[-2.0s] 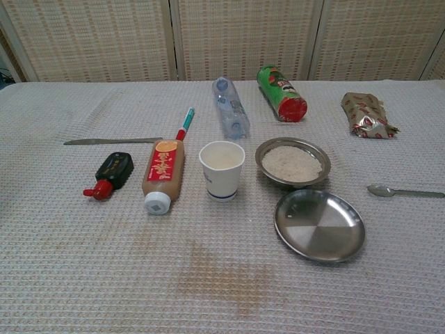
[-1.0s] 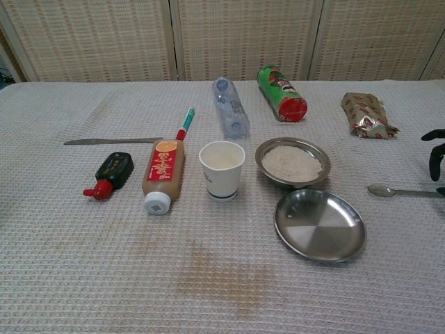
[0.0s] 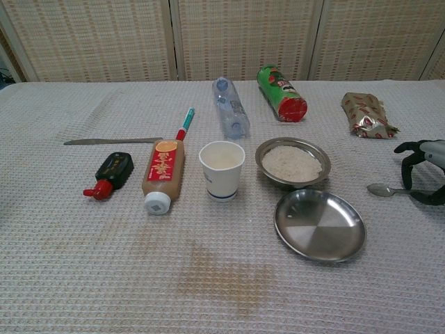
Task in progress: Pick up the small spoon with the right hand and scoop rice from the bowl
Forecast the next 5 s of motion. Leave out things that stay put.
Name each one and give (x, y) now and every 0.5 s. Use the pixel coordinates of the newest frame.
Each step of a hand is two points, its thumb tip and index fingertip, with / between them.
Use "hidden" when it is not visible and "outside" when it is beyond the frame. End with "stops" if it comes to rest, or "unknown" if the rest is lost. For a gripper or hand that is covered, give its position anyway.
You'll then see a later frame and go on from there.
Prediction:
small clear spoon: (402, 191) (400, 191) (399, 190) (397, 182) (395, 183) (394, 181) (394, 155) (344, 119) (314, 133) (305, 149) (309, 157)
right robot hand: (412, 194)/(408, 187) (409, 194)/(407, 187) (407, 192)/(405, 186) (407, 184)/(404, 177) (405, 186)/(402, 179) (405, 184)/(403, 177) (405, 159)/(403, 151) (357, 119)/(353, 112) (327, 130)/(321, 123) (314, 145)/(306, 140) (317, 156)/(312, 150)

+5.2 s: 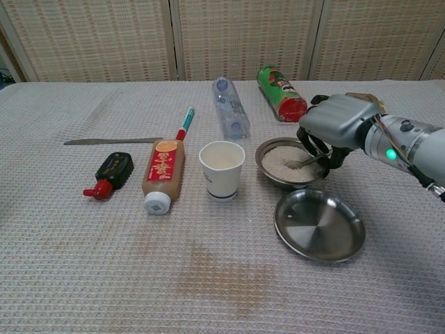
small clear spoon: (311, 160) (310, 154) (305, 155) (280, 145) (253, 137) (241, 141) (234, 134) (232, 130) (258, 132) (296, 181) (317, 219)
right robot hand: (320, 160)/(315, 154) (323, 154)/(319, 148) (320, 155)/(317, 149) (295, 146)/(292, 140) (268, 137)/(265, 130) (256, 137)/(251, 130) (249, 127)/(241, 121) (246, 124)/(238, 118) (273, 130)/(268, 122) (309, 184)/(305, 176) (330, 214)/(316, 201)

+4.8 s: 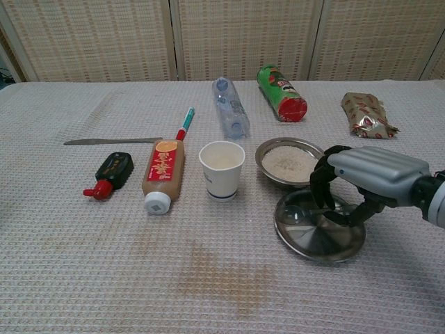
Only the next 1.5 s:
small clear spoon: (314, 212) (321, 228) stops
right robot hand: (325, 214)/(321, 207) (336, 214)/(310, 193) (378, 164)/(355, 138) outside

